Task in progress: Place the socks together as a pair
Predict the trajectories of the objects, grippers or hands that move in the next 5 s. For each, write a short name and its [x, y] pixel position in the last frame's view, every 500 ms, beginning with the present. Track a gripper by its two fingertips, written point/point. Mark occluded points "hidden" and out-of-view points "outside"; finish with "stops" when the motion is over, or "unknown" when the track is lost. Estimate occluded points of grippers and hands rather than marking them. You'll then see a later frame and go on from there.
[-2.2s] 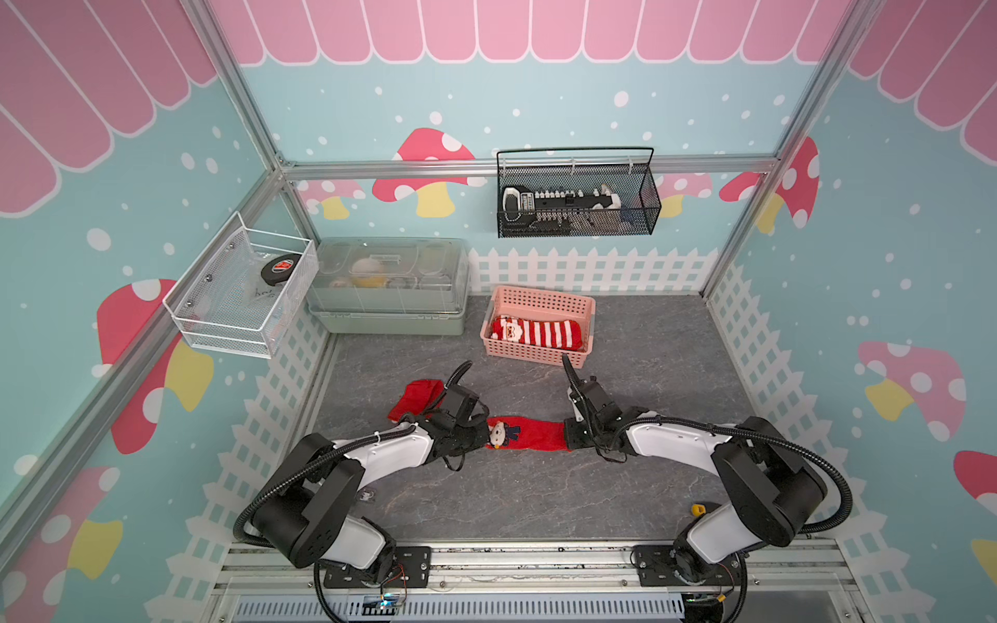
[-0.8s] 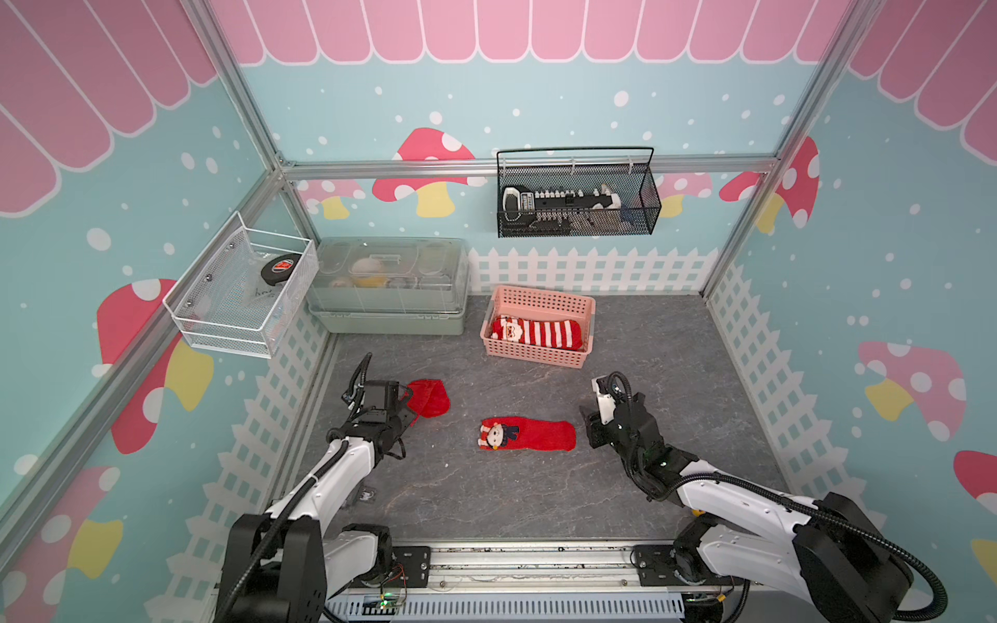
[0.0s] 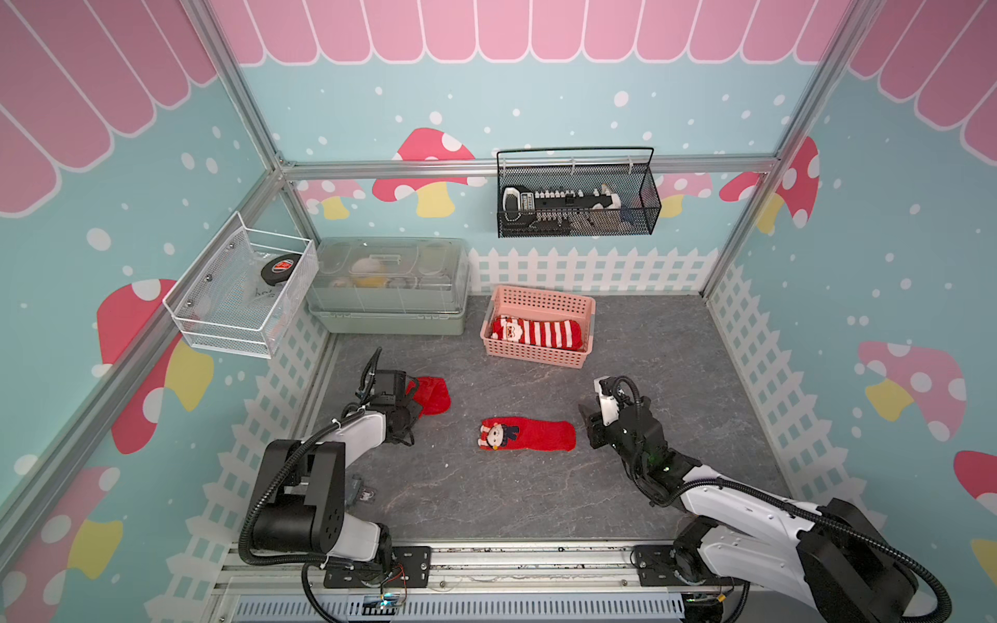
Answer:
red Christmas sock: [421, 399] [424, 393] [449, 386] [486, 401] [512, 408] [528, 414] [536, 433] [536, 438] [536, 444] [537, 436] [538, 426]
robot's left gripper: [409, 416]/[409, 416] [409, 371]/[409, 371] [437, 365]/[437, 365] [479, 382]/[479, 382] [498, 387]/[499, 387] [453, 375]/[481, 387] [501, 409]/[513, 444] [511, 408]/[518, 439] [517, 418]/[519, 430] [529, 432]/[529, 432] [535, 432]/[535, 432]
robot's right gripper: [580, 406]/[595, 402] [577, 407]/[594, 402] [554, 392]/[576, 375] [500, 397]/[520, 372] [504, 387]/[506, 384] [526, 395]/[527, 394] [535, 413]/[535, 413] [527, 427]/[527, 426] [527, 426]/[527, 426] [537, 415]/[554, 403] [560, 392]/[582, 385]

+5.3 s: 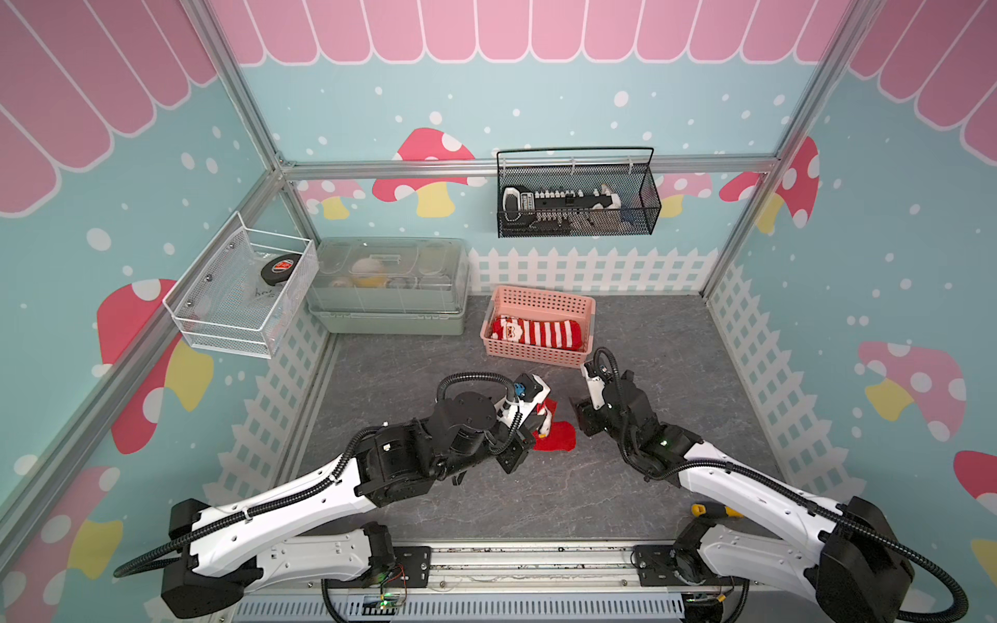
red Christmas sock: [527, 435] [527, 435] [525, 435] [518, 435] [514, 439] stops
red Christmas sock: [539, 421] [560, 411] [527, 407] [499, 409] [490, 417] [489, 417] [489, 421] [504, 422] [512, 431] [510, 436] [506, 441]
robot's left gripper: [541, 417]/[541, 417] [585, 403]/[585, 403] [499, 414]/[499, 414] [466, 421]/[467, 421] [453, 438]/[453, 438] [453, 439]/[453, 439] [452, 439]/[452, 439] [463, 431]/[463, 431] [472, 445]/[472, 445] [472, 447]/[472, 447] [467, 457]/[467, 457]
robot's right gripper: [571, 397]/[593, 391] [607, 404]/[630, 402] [608, 405]/[632, 404] [572, 391]/[587, 389] [531, 391]/[538, 390] [516, 403]/[526, 402] [517, 404]/[517, 404] [546, 395]/[546, 395] [555, 419]/[556, 419] [553, 421]/[553, 422] [551, 426]/[552, 426]

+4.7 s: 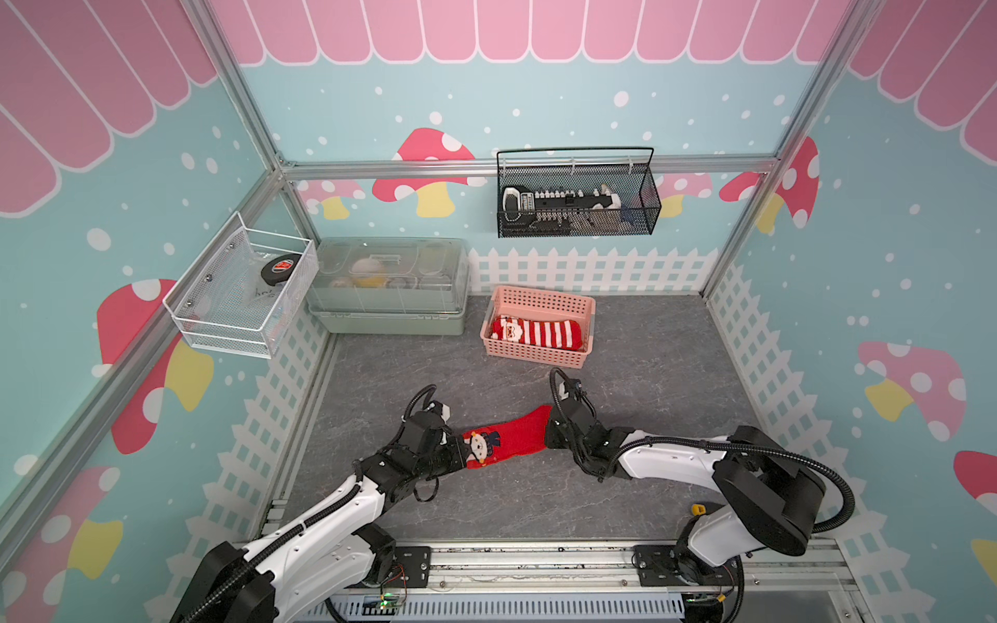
red Christmas sock: [509, 441] [506, 444] [505, 445] [506, 445] [527, 400] [545, 345] [543, 326] stops
red Christmas sock: [508, 438] [505, 442] [505, 444] [506, 444] [527, 399] [545, 344] [543, 325] stops
robot's left gripper: [470, 450]/[470, 450] [461, 462]/[473, 458] [458, 463]/[475, 458] [468, 456]/[475, 454] [483, 418]/[483, 418] [513, 328]/[513, 328] [512, 319]/[512, 319] [501, 316]/[526, 316] [456, 349]/[496, 348] [389, 393]/[430, 383] [349, 406]/[390, 387]
robot's right gripper: [552, 422]/[552, 422] [550, 428]/[552, 429] [546, 430]/[562, 432] [544, 431]/[550, 432] [559, 407]/[559, 407] [582, 337]/[582, 337] [578, 321]/[578, 321] [579, 308]/[598, 315] [647, 337]/[673, 345] [659, 378]/[702, 390] [653, 388]/[697, 396]

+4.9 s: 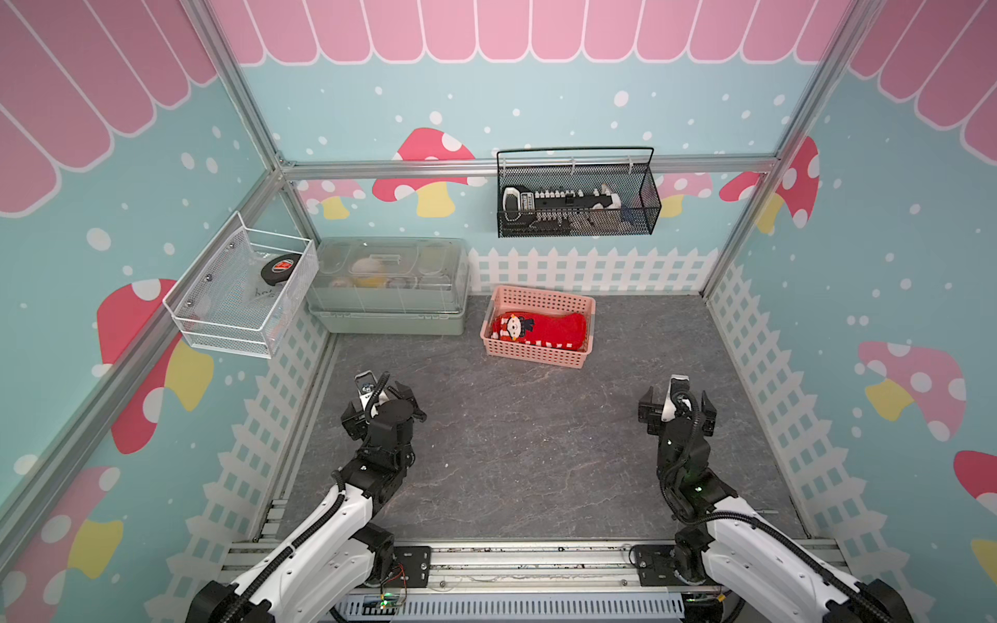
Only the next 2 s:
robot's left gripper: [355, 402]/[396, 385] [356, 405]/[396, 392] [383, 374]/[422, 370] stops

